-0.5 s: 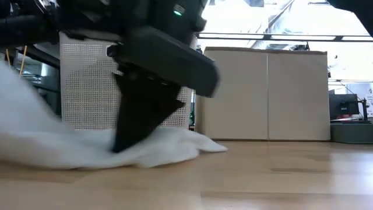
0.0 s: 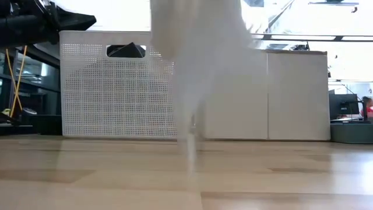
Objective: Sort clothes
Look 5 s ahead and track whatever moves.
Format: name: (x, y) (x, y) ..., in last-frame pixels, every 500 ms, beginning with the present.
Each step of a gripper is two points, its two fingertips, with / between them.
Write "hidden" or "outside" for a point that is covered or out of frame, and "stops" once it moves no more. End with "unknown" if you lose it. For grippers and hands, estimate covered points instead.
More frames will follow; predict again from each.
right gripper: outside outside outside (262, 47)/(258, 42) (262, 23)/(260, 19) (264, 5)/(264, 2) (275, 20)/(275, 15) (283, 47)/(284, 43) (289, 89)/(288, 85) (298, 91)/(298, 85) (304, 62)/(305, 57)

